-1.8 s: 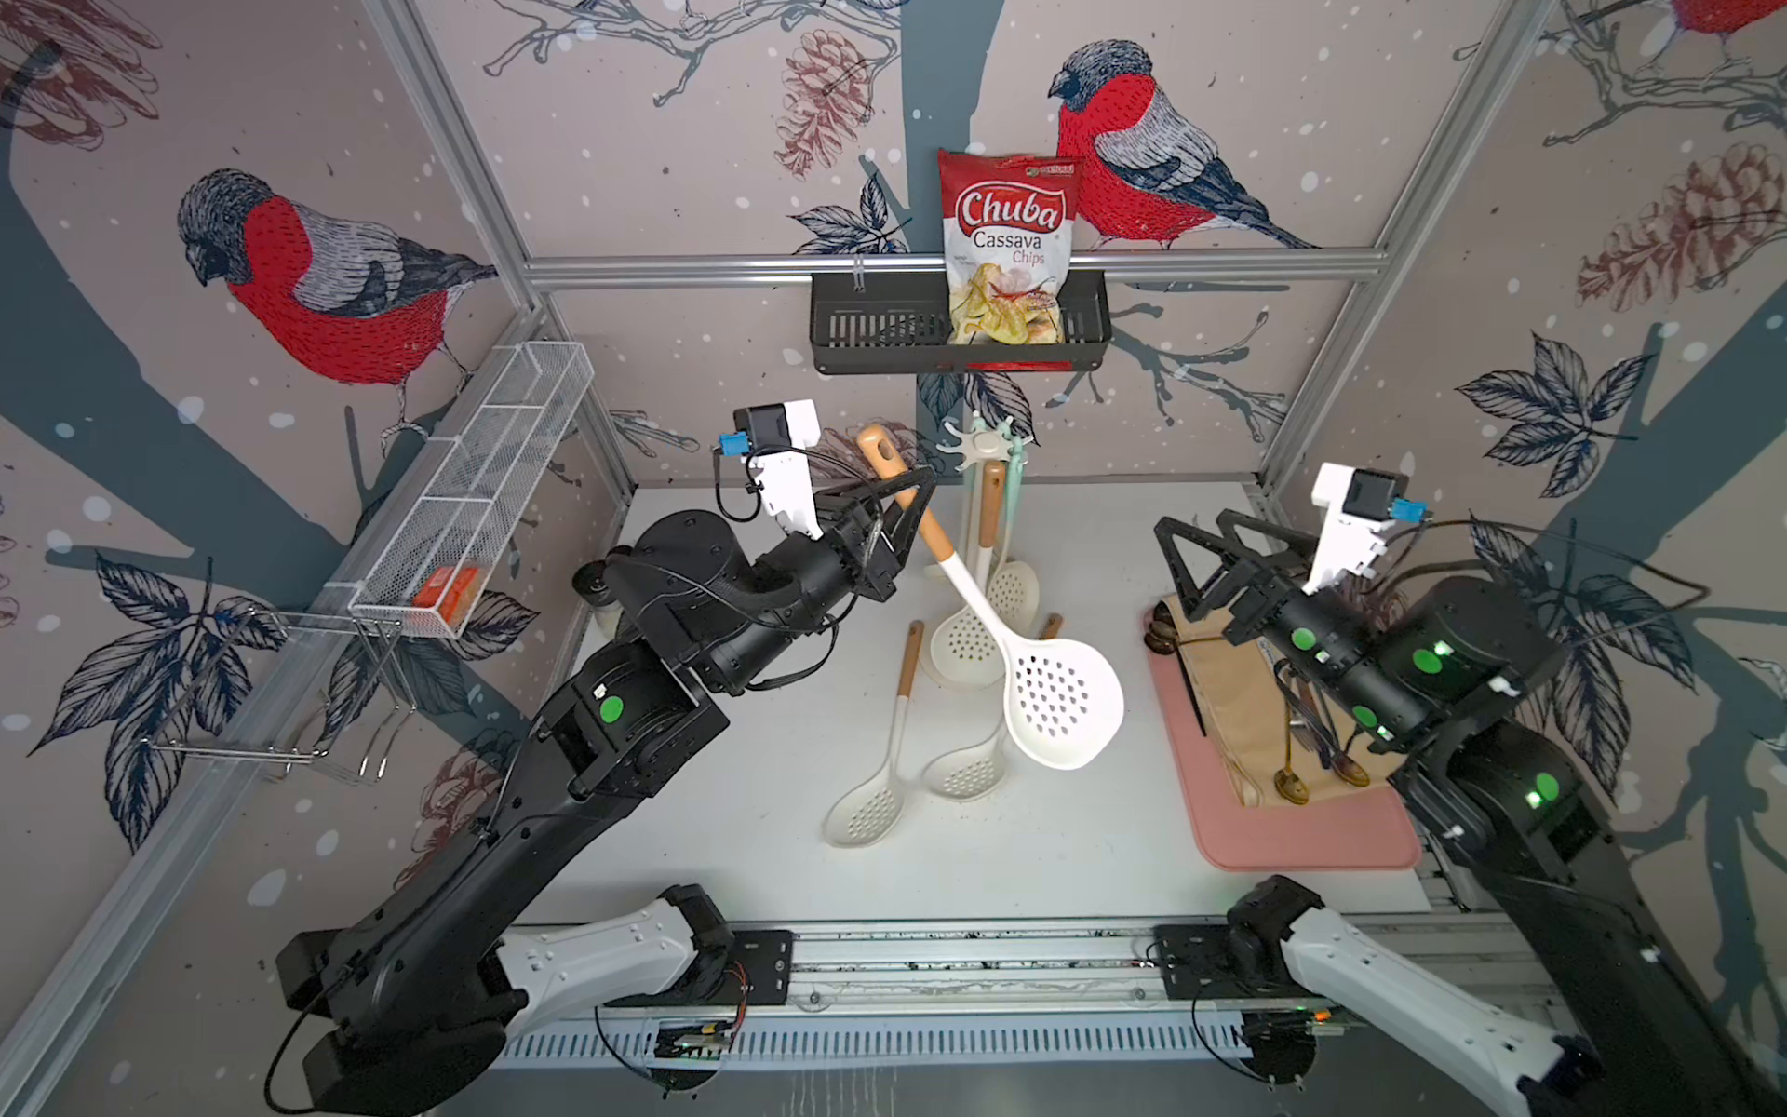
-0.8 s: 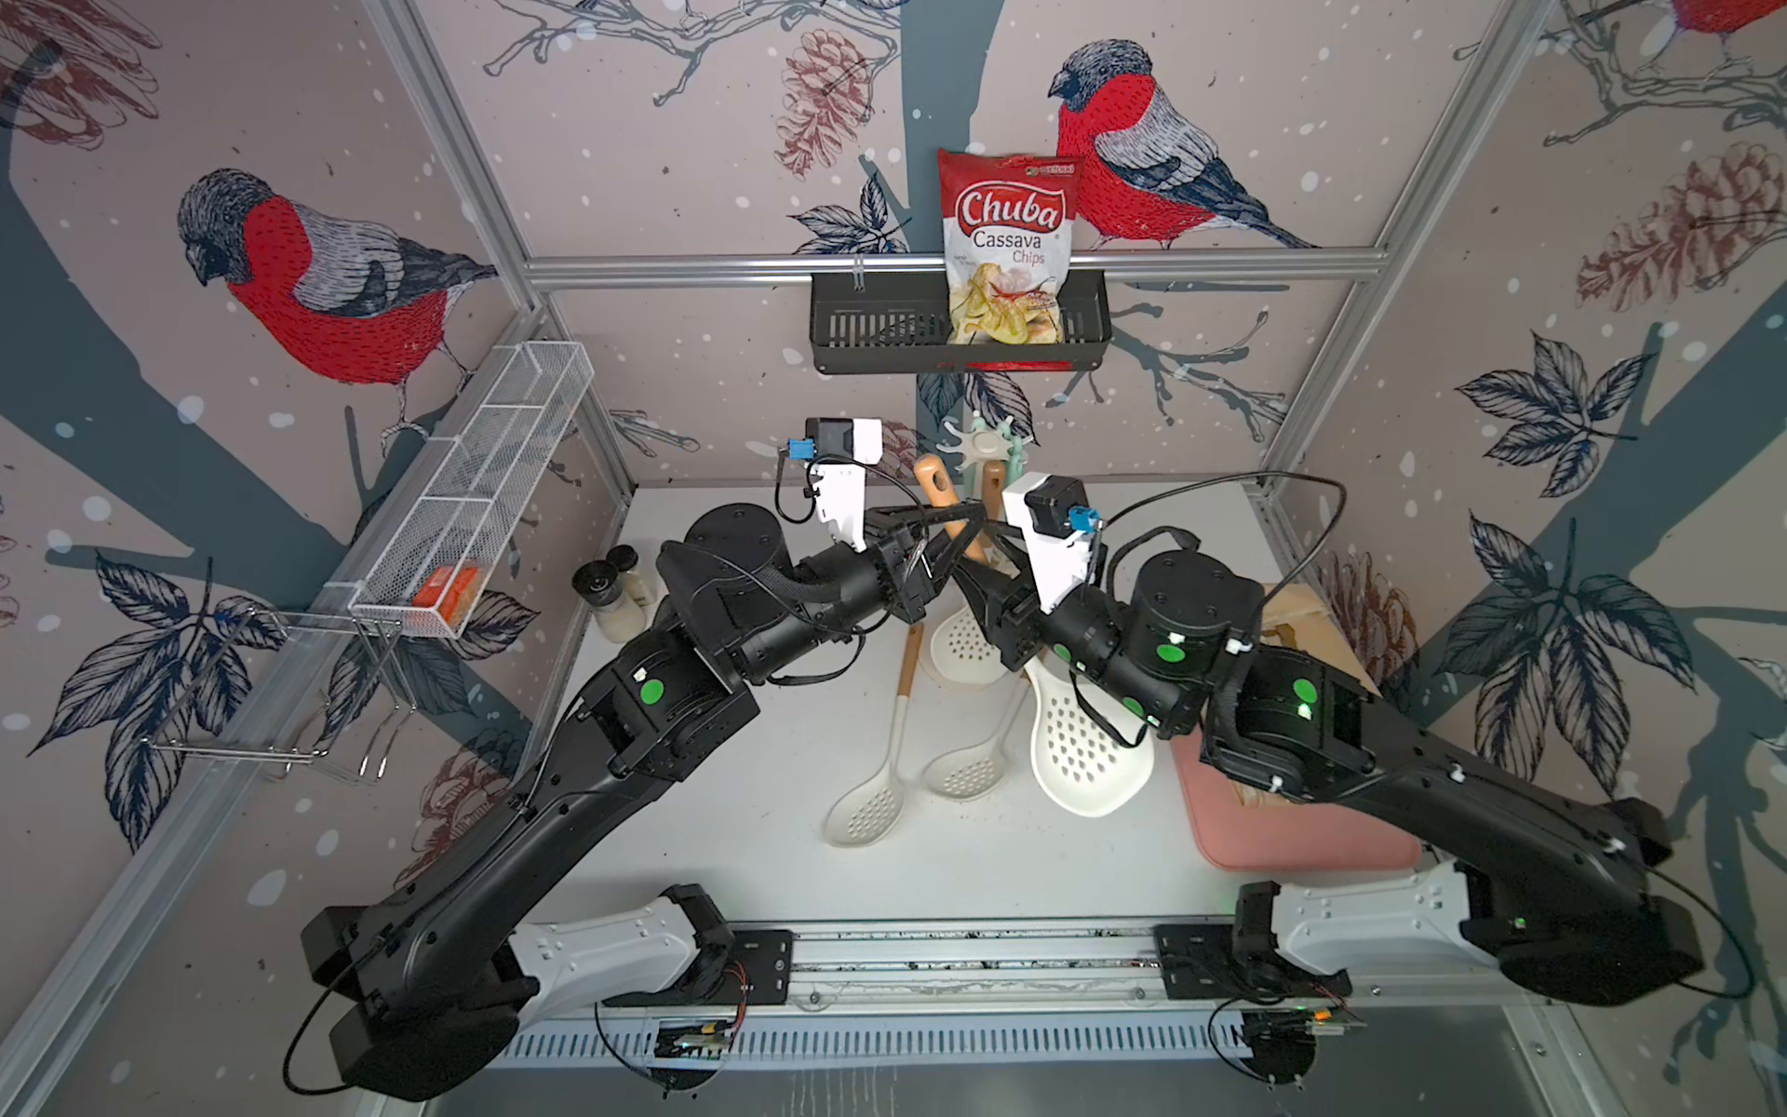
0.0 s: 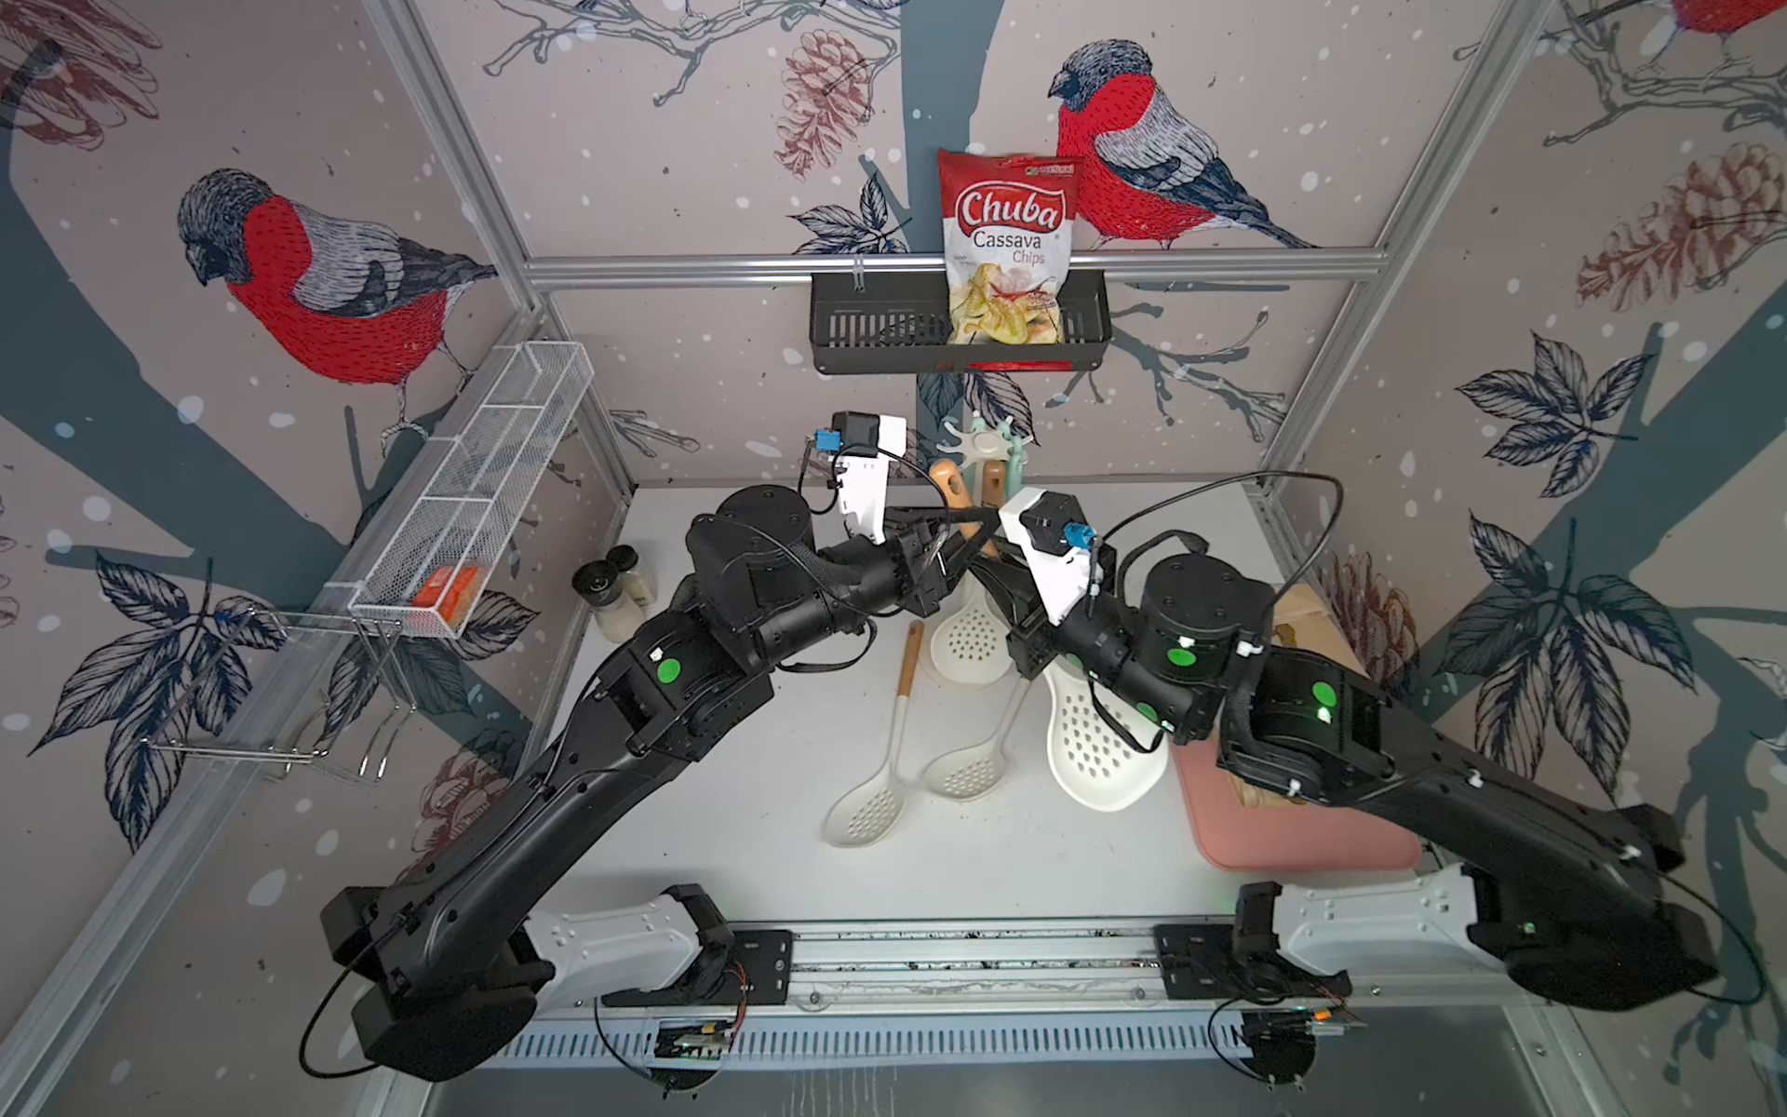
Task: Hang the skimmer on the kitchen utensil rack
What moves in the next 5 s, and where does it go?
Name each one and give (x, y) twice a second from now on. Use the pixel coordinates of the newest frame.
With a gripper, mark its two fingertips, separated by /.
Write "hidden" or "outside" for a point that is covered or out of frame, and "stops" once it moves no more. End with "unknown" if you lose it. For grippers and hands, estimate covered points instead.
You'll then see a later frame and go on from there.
cream skimmer with wooden handle: (1055, 656) (1114, 676) (1134, 695) (1155, 691) (1161, 688) (1162, 687) (1162, 690) (1162, 695) (1167, 707) (1166, 693) (1165, 679)
cream skimmer with wooden handle: (974, 592) (974, 592) (974, 592) (974, 592) (974, 592) (974, 592) (974, 592) (969, 578) (1030, 550) (1039, 554) (1048, 558)
robot's left gripper: (985, 515)/(997, 517) (898, 524)/(969, 538) (884, 630)/(957, 648) (910, 555)/(951, 574) (943, 531)/(969, 551) (966, 530)/(983, 546) (982, 527)/(997, 544) (983, 518)/(989, 525) (998, 517)/(1010, 521) (953, 515)/(967, 516) (925, 526)/(1001, 519)
robot's right gripper: (972, 555)/(980, 547) (1065, 548)/(1080, 544) (1090, 568)/(1102, 566) (1109, 564)/(1120, 563) (1113, 558)/(1124, 557) (1113, 555)/(1125, 553) (1112, 559)/(1122, 558) (1110, 569)/(1121, 568) (1115, 582)/(1126, 581) (1117, 587)/(1128, 586) (1119, 570)/(1131, 567)

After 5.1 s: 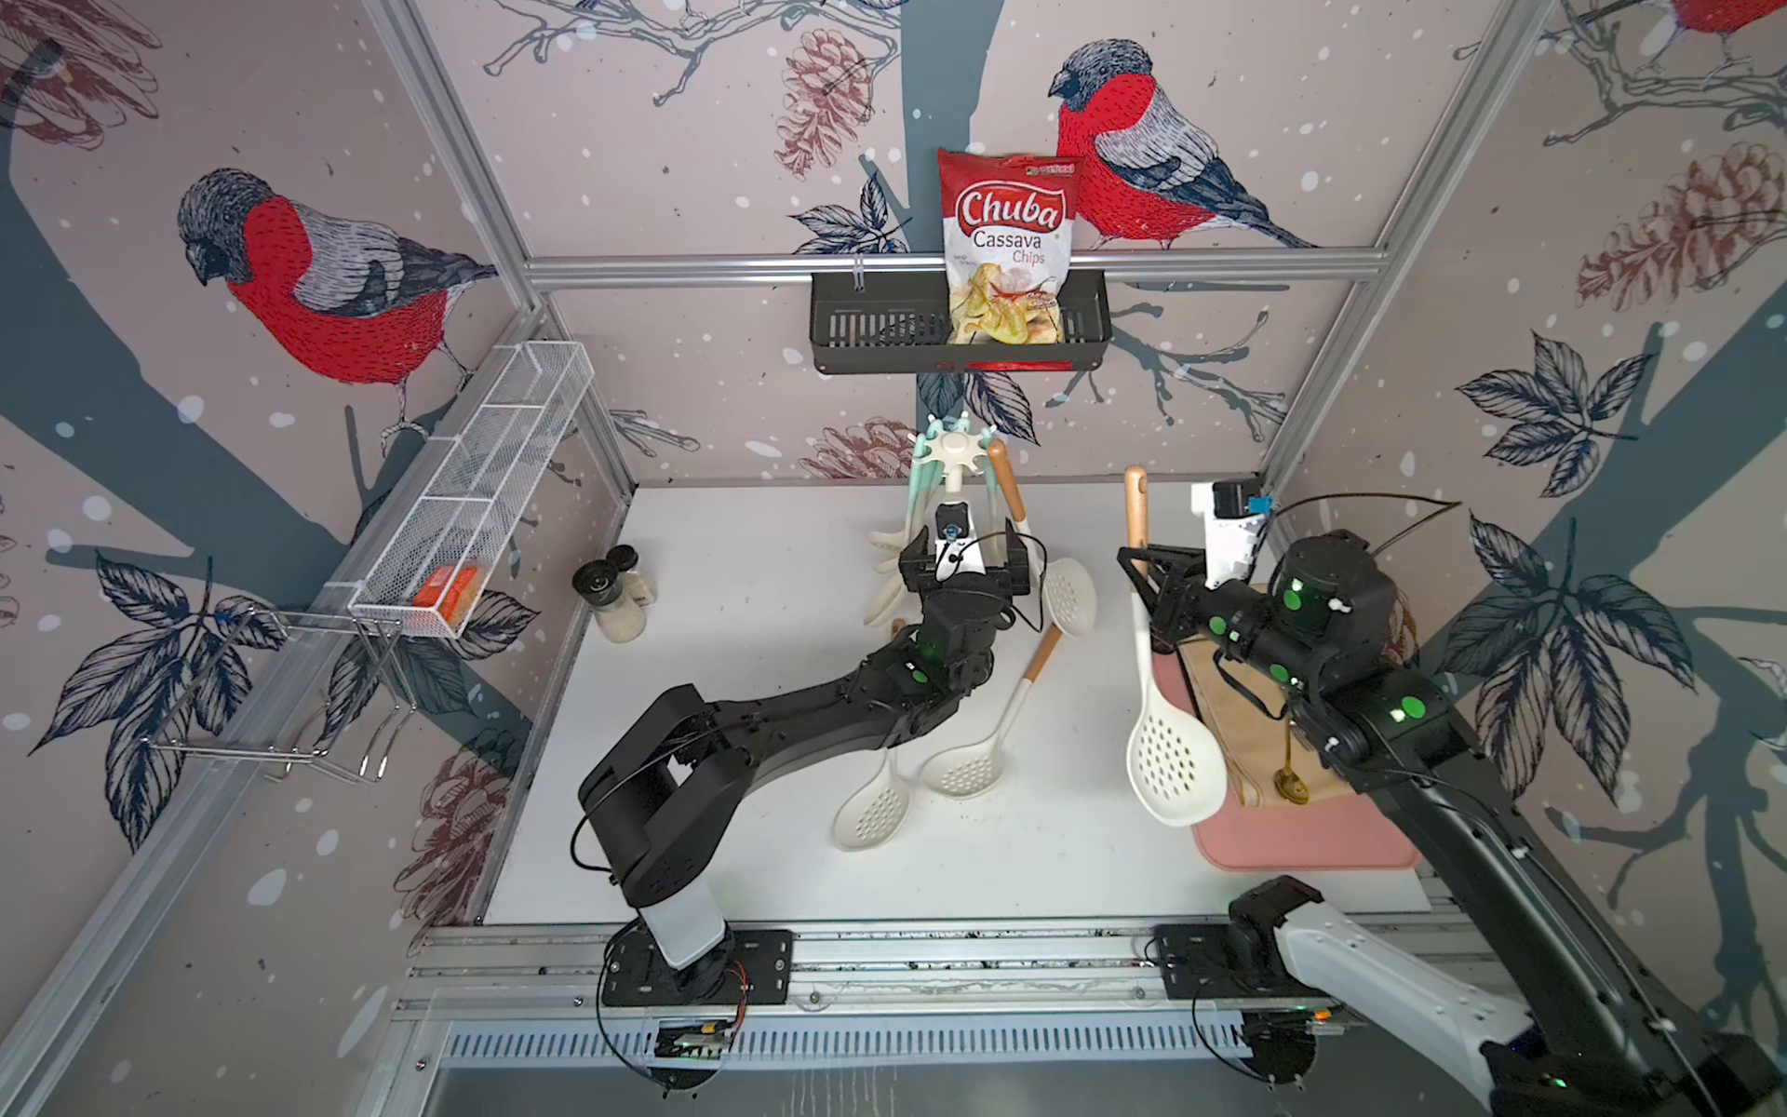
cream skimmer with wooden handle: (1164, 676) (1104, 655) (1083, 642) (1069, 638) (1036, 623) (990, 601) (968, 590) stops
cream skimmer with wooden handle: (1050, 558) (1017, 554) stops
robot's left gripper: (930, 529)/(1007, 525) (913, 580)/(989, 594) (889, 575)/(957, 586) (898, 583)/(962, 595) (896, 585)/(961, 598) (878, 576)/(945, 587) (825, 443)/(887, 440) (882, 421)/(923, 417) (909, 430)/(932, 429) stops
robot's right gripper: (1122, 553)/(1133, 550) (1037, 547)/(1049, 541) (1007, 542)/(1019, 535) (995, 536)/(1006, 528) (981, 535)/(992, 527) (966, 543)/(998, 524) (1054, 447)/(1062, 445) (1021, 442)/(1023, 441) (991, 454)/(992, 454) (1017, 457)/(1030, 450) (993, 475)/(999, 472)

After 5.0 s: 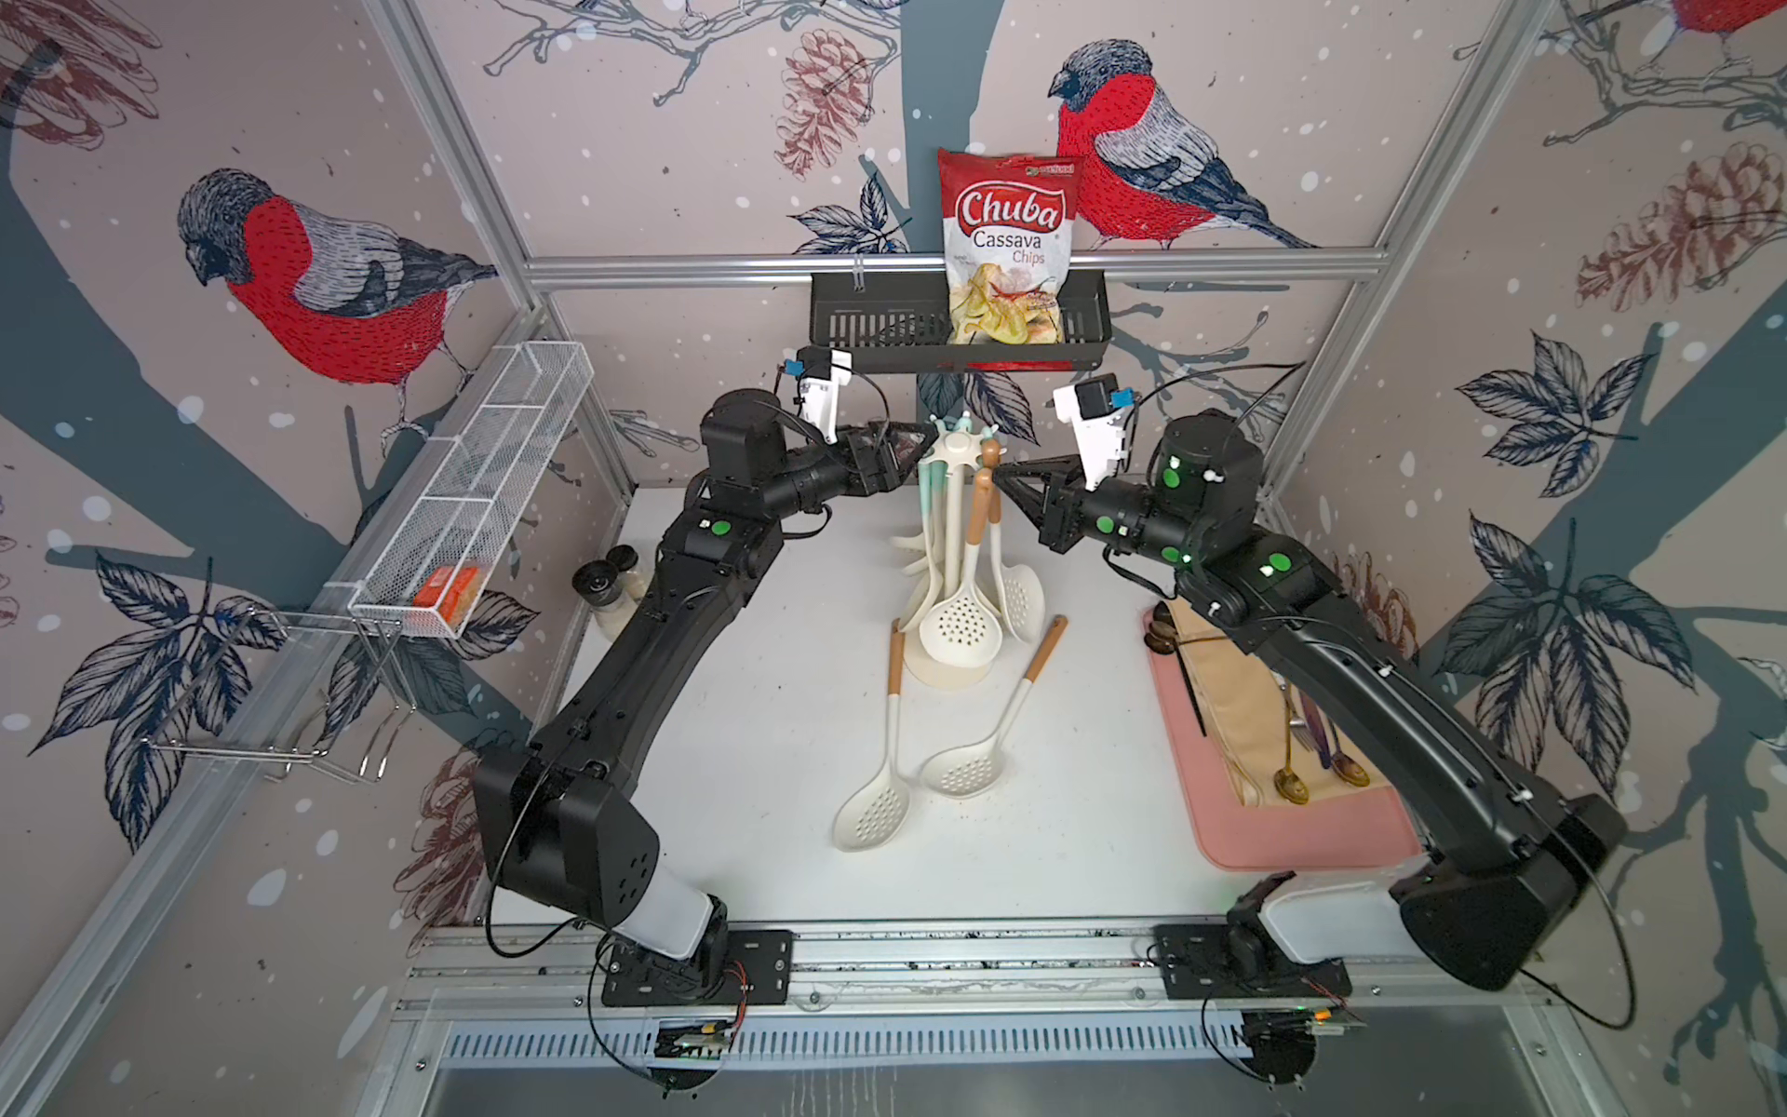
cream skimmer with wooden handle: (880, 757) (880, 757) (880, 757) (880, 757) (880, 757) (880, 757) (880, 757) (880, 757) (862, 757) (821, 736) (811, 684)
robot's left gripper: (899, 435)/(935, 432) (900, 435)/(935, 433) (905, 440)/(939, 438) (918, 448)/(951, 447) (882, 434)/(931, 435) (833, 609)/(890, 613) (855, 726)/(905, 727) (868, 713)/(907, 716) (855, 709)/(881, 711) (834, 709)/(839, 709) (792, 639)/(801, 638)
robot's right gripper: (993, 475)/(999, 472) (986, 484)/(1000, 476) (990, 469)/(994, 467) (982, 472)/(986, 470) (1031, 494)/(1058, 484) (1041, 630)/(1066, 628) (1058, 649)/(1081, 653) (1079, 653)/(1100, 658) (1095, 659)/(1116, 665) (1097, 659)/(1117, 664) (1095, 625)/(1112, 630)

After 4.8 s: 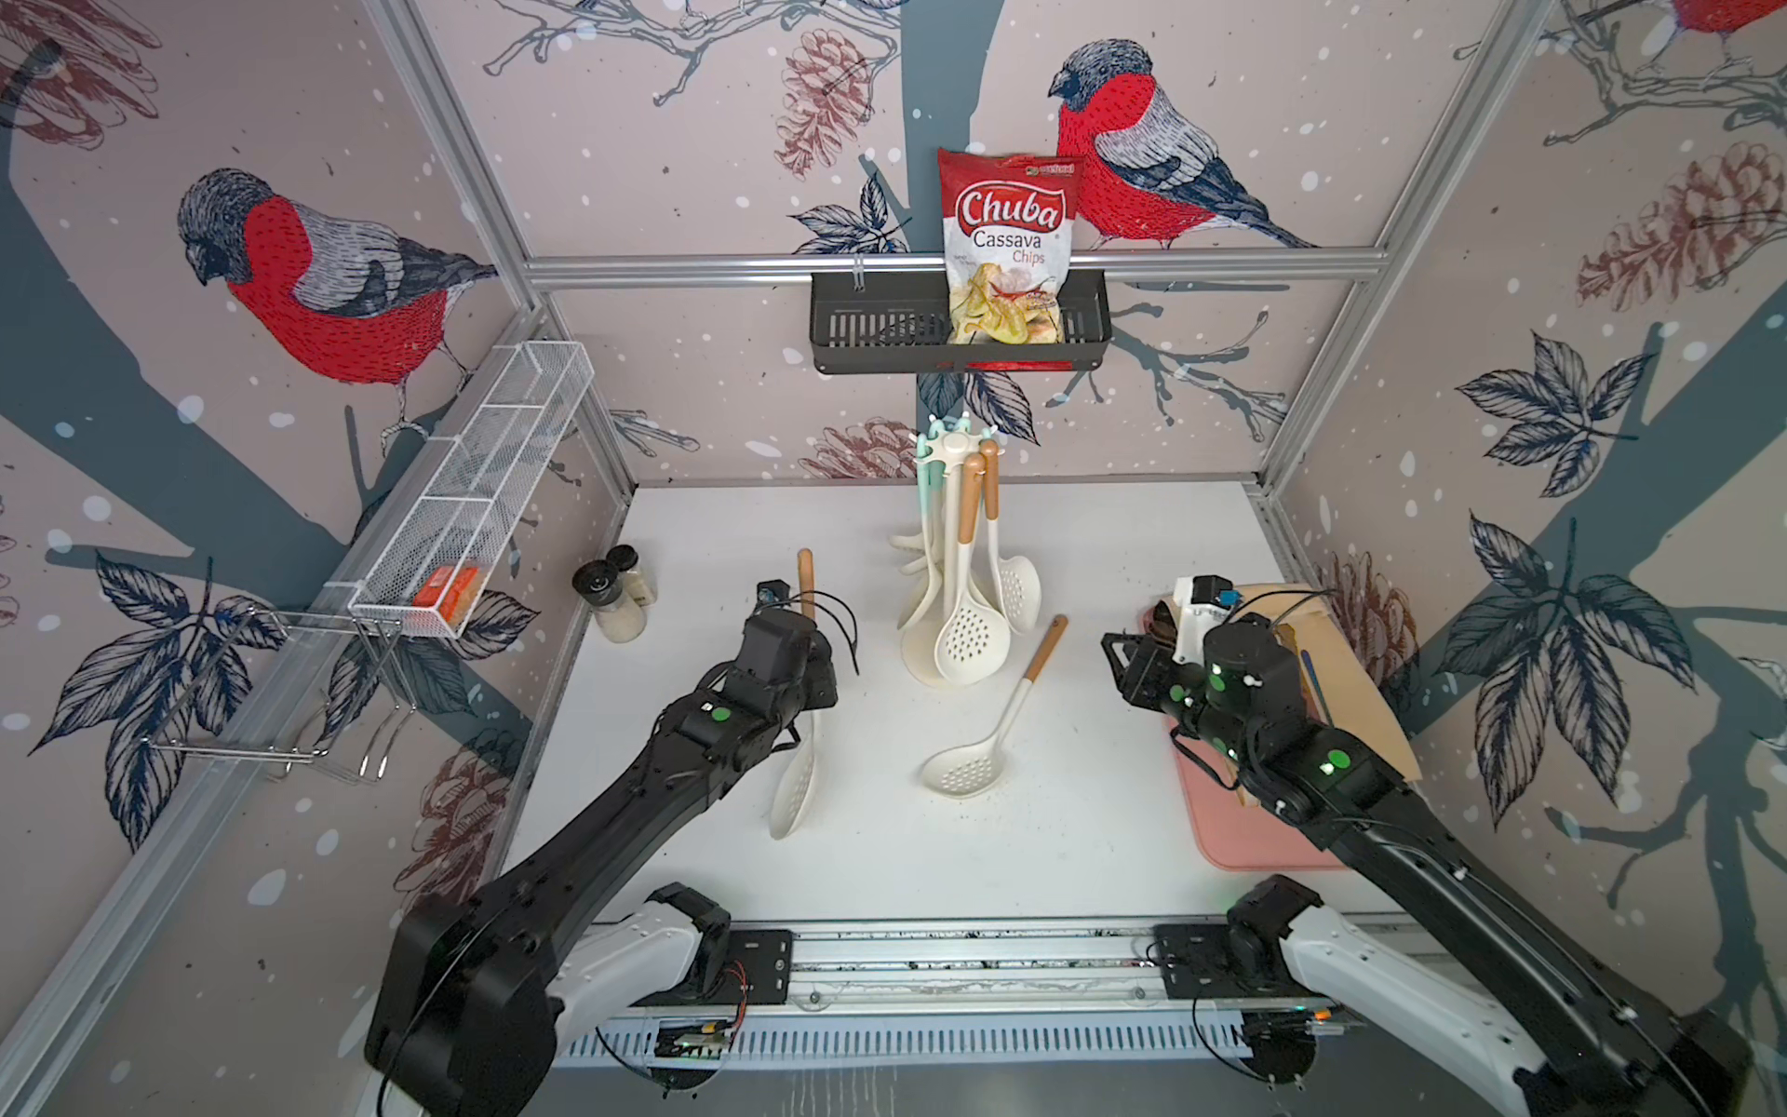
cream skimmer with wooden handle: (801, 709) (825, 647) (845, 598) (853, 601) (884, 618) (931, 639) (940, 639) (929, 634) (920, 638) (883, 661) (882, 662)
robot's left gripper: (808, 660)/(816, 659) (812, 613)/(820, 614) (878, 563)/(886, 569) (885, 572)/(893, 578) (873, 563)/(899, 581) (914, 516)/(969, 573) (970, 522)/(1004, 557) (985, 501)/(1007, 521) (985, 519)/(997, 530) (899, 522)/(915, 526) (924, 530)/(939, 536)
robot's right gripper: (1105, 639)/(1124, 644) (1047, 585)/(1063, 584) (929, 460)/(968, 458) (909, 428)/(939, 432) (910, 449)/(921, 450) (973, 460)/(980, 453) (967, 462)/(975, 455) (963, 461)/(972, 455) (964, 471)/(981, 460) (1075, 473)/(1120, 475) (1066, 502)/(1109, 505)

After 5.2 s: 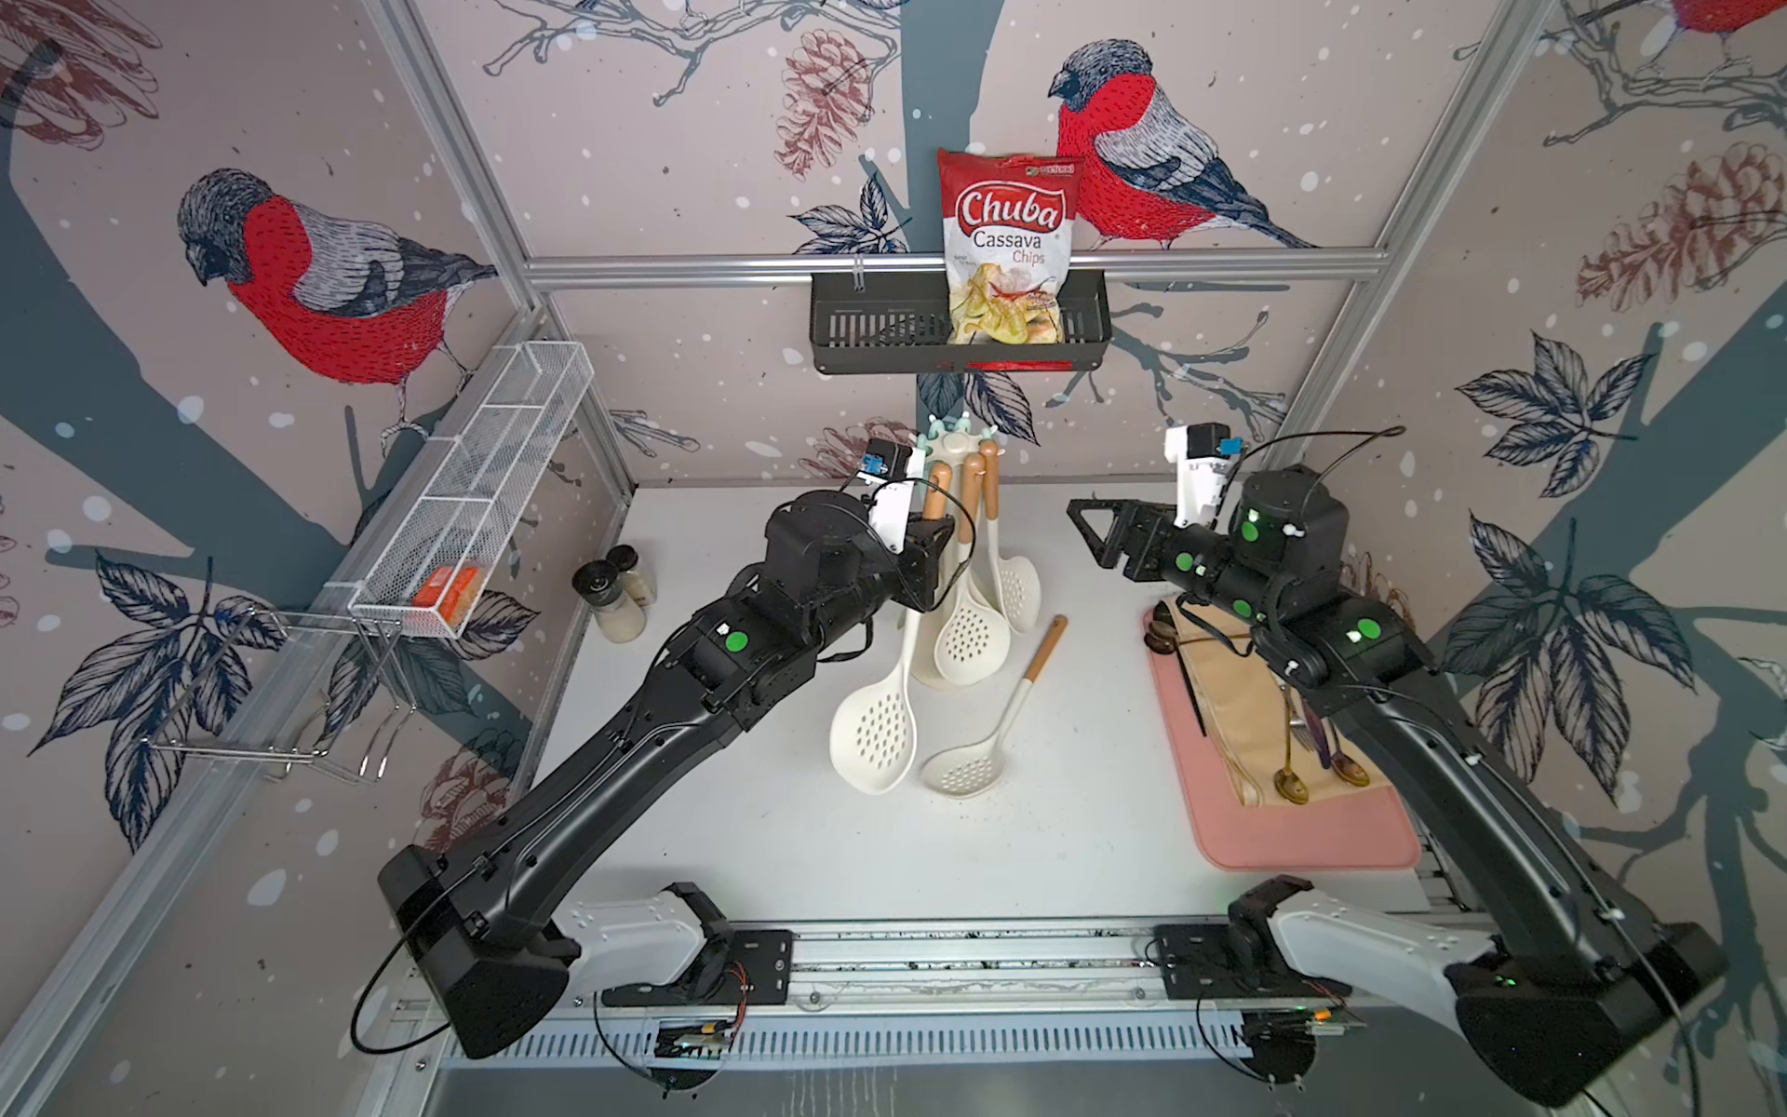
robot's right gripper: (1071, 506)/(1114, 510) (1076, 513)/(1116, 518) (1077, 519)/(1117, 524) (1078, 516)/(1117, 522) (1077, 519)/(1116, 525) (1076, 519)/(1115, 525) (1077, 521)/(1116, 526) (1076, 524)/(1116, 530) (1076, 527)/(1115, 533) (1006, 537)/(1055, 508) (986, 523)/(1032, 482)

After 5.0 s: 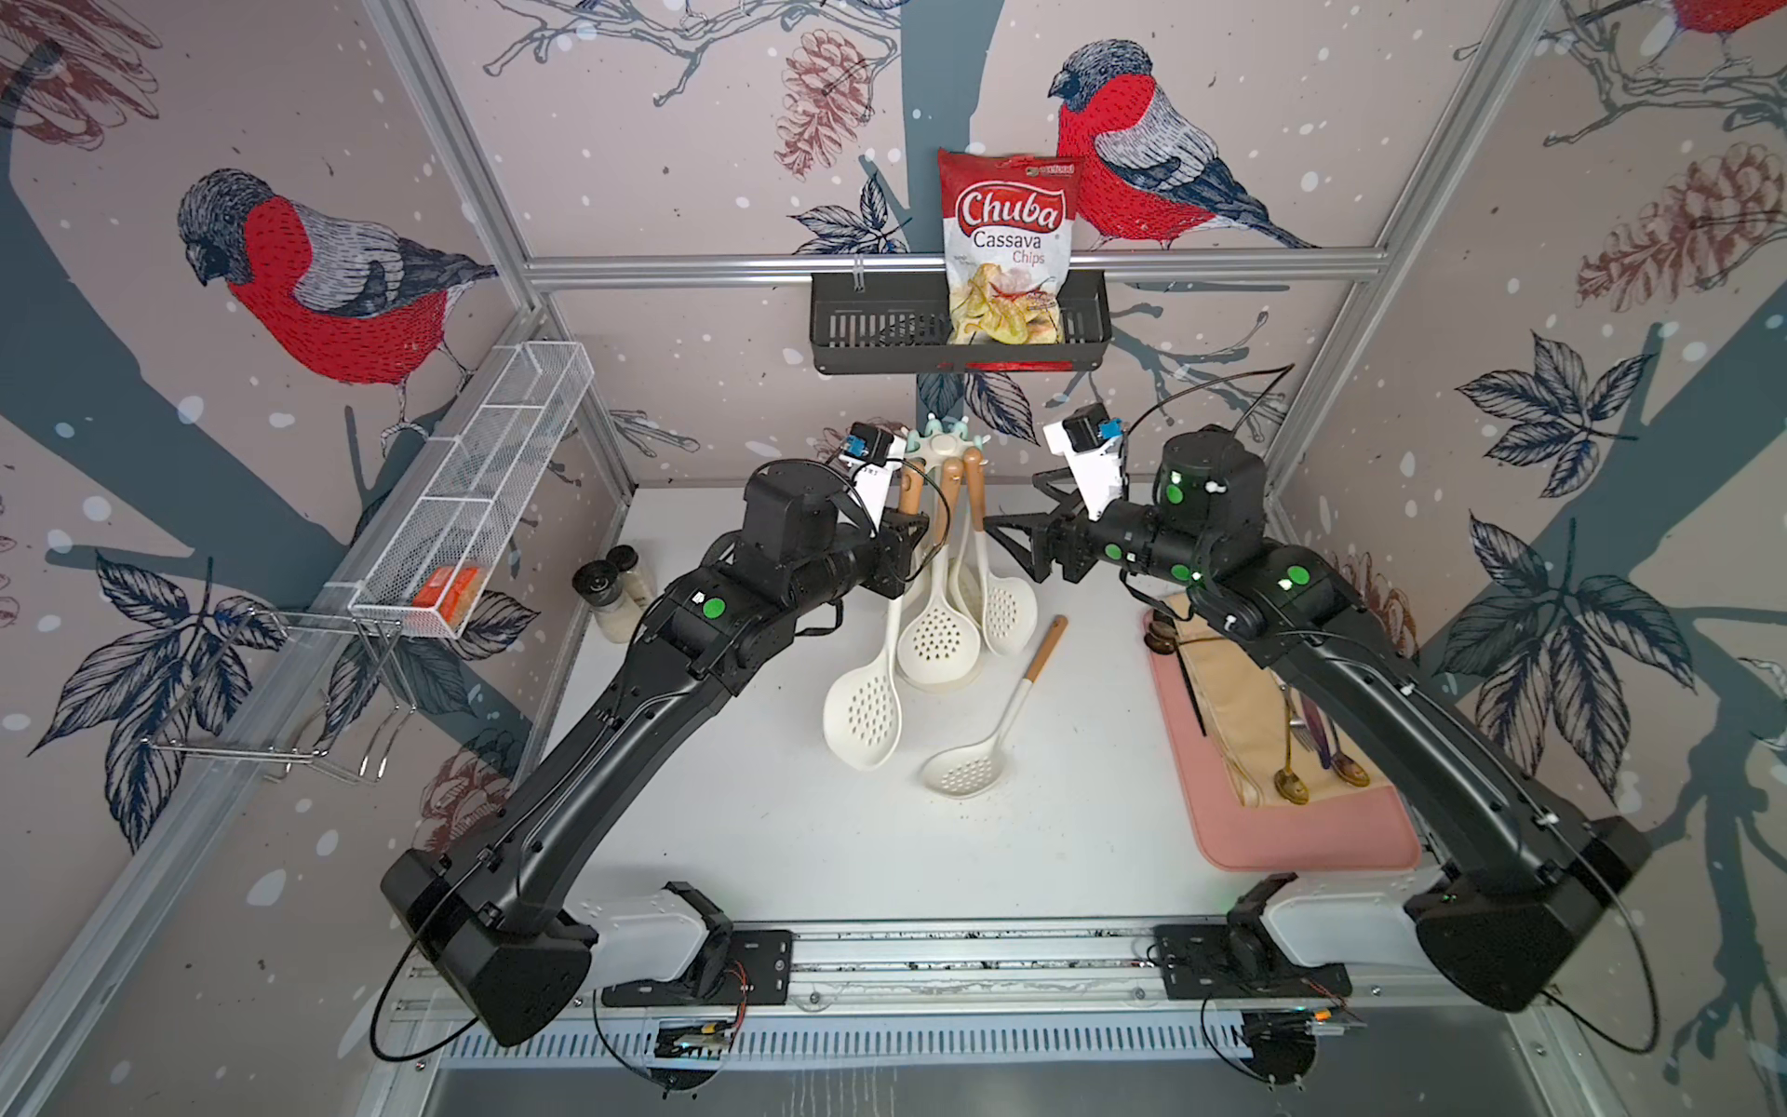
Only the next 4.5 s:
cream skimmer with wooden handle: (877, 642) (880, 642) (877, 639) (868, 640) (860, 641) (850, 640) (852, 642) (852, 642) (870, 624) (889, 604)

